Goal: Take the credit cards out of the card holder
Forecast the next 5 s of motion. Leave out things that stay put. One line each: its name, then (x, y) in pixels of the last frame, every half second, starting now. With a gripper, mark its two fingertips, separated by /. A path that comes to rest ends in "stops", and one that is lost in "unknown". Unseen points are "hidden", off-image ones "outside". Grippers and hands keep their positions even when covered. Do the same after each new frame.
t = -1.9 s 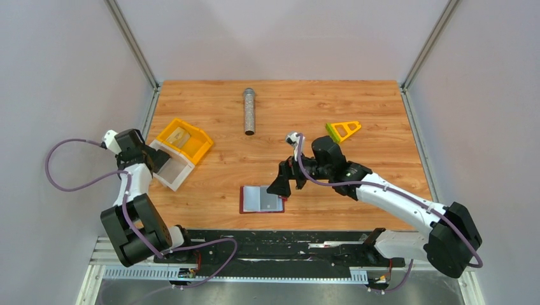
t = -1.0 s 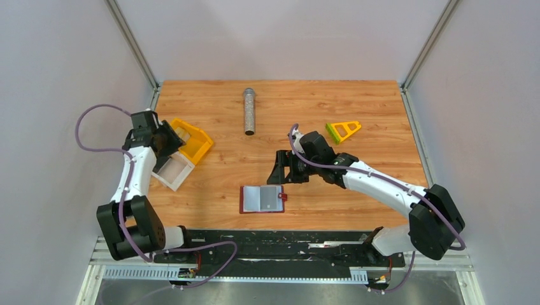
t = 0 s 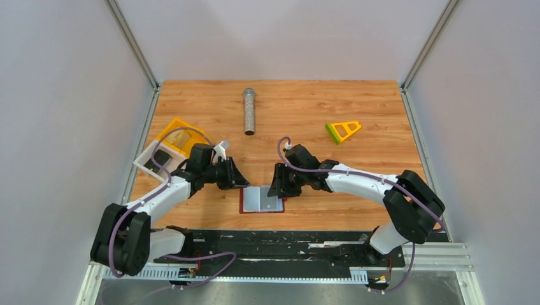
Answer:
robot's left gripper: (247, 185)/(250, 184) (248, 196)/(250, 194) (247, 197)/(249, 196) (247, 198)/(250, 196) (247, 198)/(250, 196) (247, 198)/(250, 196) (247, 199)/(250, 197) (247, 200)/(249, 198) (247, 200)/(249, 198) (246, 199)/(249, 197) (239, 198)/(244, 195)
robot's right gripper: (269, 194)/(277, 195) (270, 199)/(278, 200) (269, 198)/(277, 199) (268, 196)/(276, 197) (269, 193)/(278, 194) (267, 195)/(276, 196) (265, 195)/(273, 196) (261, 194)/(269, 195) (258, 194)/(266, 195) (251, 190)/(258, 191) (251, 190)/(254, 190)

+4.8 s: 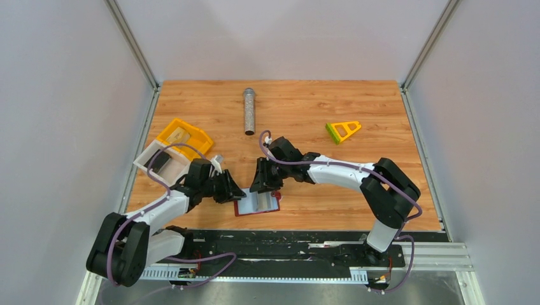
robot's right gripper: (251, 190)/(256, 191) (252, 191)/(254, 192) (261, 192)/(266, 192) (264, 192)/(269, 192) (266, 192)/(272, 192) (266, 193)/(272, 193) (265, 194)/(270, 194) (257, 195)/(262, 195) (249, 193)/(254, 194) (243, 193)/(250, 194) (245, 191)/(251, 191)

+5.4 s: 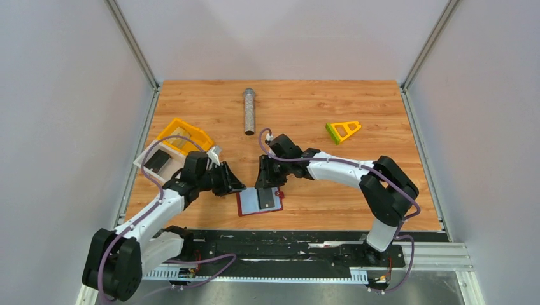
robot's left gripper: (242, 189)/(246, 187) (248, 189)/(252, 187) (250, 195)/(254, 192) (252, 196)/(256, 193) (254, 196)/(257, 194) (255, 196)/(258, 194) (256, 197)/(257, 196) (255, 197)/(255, 197) (248, 196)/(248, 196) (249, 196)/(249, 196) (251, 192)/(252, 191)
robot's right gripper: (256, 187)/(262, 187) (266, 191)/(273, 191) (266, 191)/(272, 191) (265, 193)/(271, 193) (266, 194)/(270, 194) (266, 194)/(270, 194) (266, 194)/(269, 194) (267, 193)/(270, 194) (268, 193)/(271, 193) (263, 189)/(269, 190) (261, 192)/(265, 193)

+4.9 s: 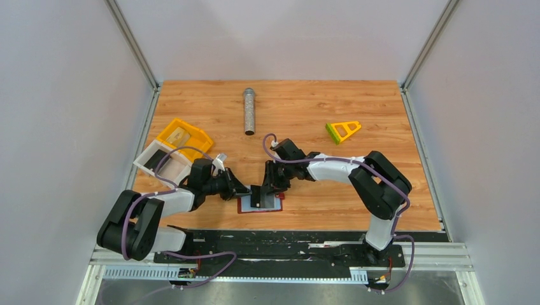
black credit card: (257, 196) (258, 195) (258, 195) (257, 190) (256, 185) (261, 186) (263, 186) (267, 176) (269, 158) (262, 155) (258, 156)
robot's left gripper: (251, 193)/(251, 192) (252, 192)/(254, 190) (254, 192)/(256, 191) (253, 187)/(253, 187) (251, 177)/(251, 177) (259, 181)/(259, 181) (261, 181)/(261, 181) (251, 176)/(257, 174) (247, 169)/(252, 164) (248, 164)/(251, 160) (249, 161)/(249, 160)
robot's right gripper: (261, 192)/(266, 193) (260, 192)/(265, 193) (260, 193)/(264, 193) (262, 190)/(266, 190) (266, 177)/(271, 175) (269, 177)/(275, 172) (268, 178)/(268, 177) (272, 167)/(272, 167) (277, 154)/(277, 154) (271, 148)/(271, 148) (266, 152)/(266, 152)

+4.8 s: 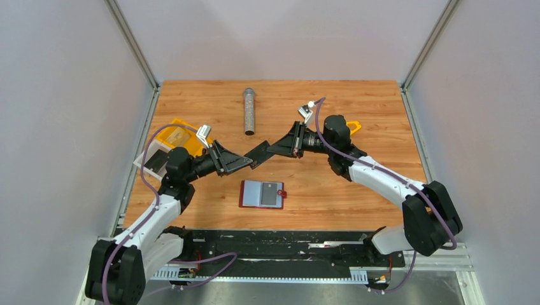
black credit card: (258, 155) (258, 158) (248, 147) (214, 145) (180, 143) (163, 149) (162, 154) (165, 160) (172, 170) stops
robot's left gripper: (249, 162)/(250, 159) (249, 160)/(249, 160) (239, 149)/(239, 149) (191, 137)/(191, 137) (164, 138)/(164, 138) (158, 147)/(158, 147) (158, 153)/(158, 153) (155, 155)/(157, 153) (156, 156)/(156, 156) (160, 155)/(162, 153) (184, 143)/(187, 141)
robot's right gripper: (267, 149)/(267, 149) (266, 154)/(267, 155) (269, 158)/(276, 161) (275, 164)/(283, 164) (277, 170)/(286, 168) (278, 170)/(286, 167) (277, 171)/(287, 169) (278, 171)/(288, 169) (278, 170)/(288, 168) (278, 170)/(289, 169) (280, 172)/(292, 175)

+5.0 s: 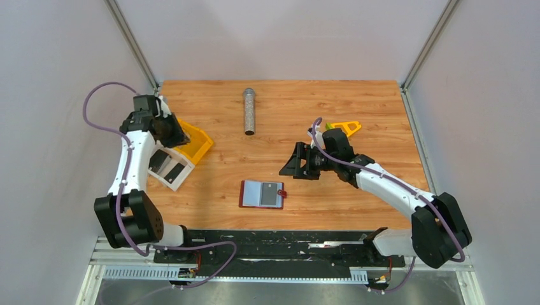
robot's left gripper: (187, 142)/(190, 141) (231, 154)/(234, 153) (249, 175)/(251, 174) (253, 185)/(255, 184) (252, 192)/(254, 191) (254, 193)/(256, 193) (258, 196)/(260, 195) stops
robot's right gripper: (280, 173)/(292, 175) (283, 177)/(290, 180) (270, 185)/(277, 187) (266, 192)/(273, 194) stops

